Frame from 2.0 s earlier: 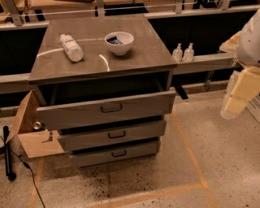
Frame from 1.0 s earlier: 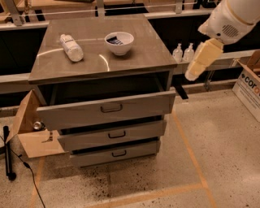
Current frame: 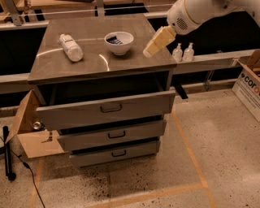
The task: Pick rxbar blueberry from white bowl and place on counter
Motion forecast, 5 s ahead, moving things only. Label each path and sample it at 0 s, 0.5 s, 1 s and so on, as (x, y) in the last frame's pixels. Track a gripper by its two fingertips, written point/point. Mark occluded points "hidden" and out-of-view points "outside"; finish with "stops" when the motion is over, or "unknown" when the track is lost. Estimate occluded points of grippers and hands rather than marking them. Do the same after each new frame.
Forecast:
robot gripper with yellow fingers: (146, 55)/(145, 52) (138, 52)/(138, 48) (125, 41)/(125, 37) (120, 38)/(121, 35) (118, 37)/(119, 34) (116, 36)/(118, 33) (115, 36)/(117, 33) (112, 38)/(114, 35) (113, 38)/(115, 35) (115, 36)/(117, 33) (113, 39)/(116, 36)

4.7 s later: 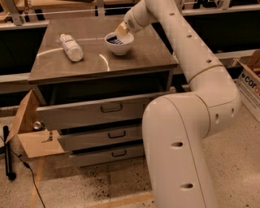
blue rxbar snack bar: (116, 42) (116, 42) (116, 42) (116, 42) (116, 42) (115, 43) (115, 43) (114, 44) (110, 45) stops
white bowl: (119, 43) (119, 43) (119, 43) (119, 43) (119, 43) (119, 44) (119, 44) (117, 44) (114, 45) (112, 45) (111, 44)
robot gripper with yellow fingers: (115, 35)/(118, 33) (114, 39)/(117, 36) (117, 39)/(119, 36) (115, 42)/(118, 38) (113, 44)/(116, 40) (110, 46)/(114, 41) (109, 46)/(113, 42) (108, 47)/(112, 42) (104, 48)/(108, 43) stops

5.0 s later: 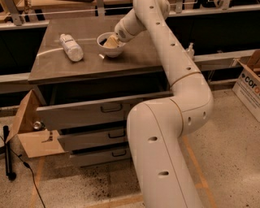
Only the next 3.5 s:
blue rxbar snack bar: (109, 44) (104, 40) (103, 33) (110, 25) (123, 24) (130, 35) (130, 47) (130, 47)
robot gripper with yellow fingers: (104, 47)/(107, 43) (97, 43)/(101, 38) (94, 34)/(98, 30) (101, 25)/(105, 21) (115, 15)/(119, 13) (131, 13)/(134, 12) (141, 16)/(144, 14) (154, 13)/(157, 12)

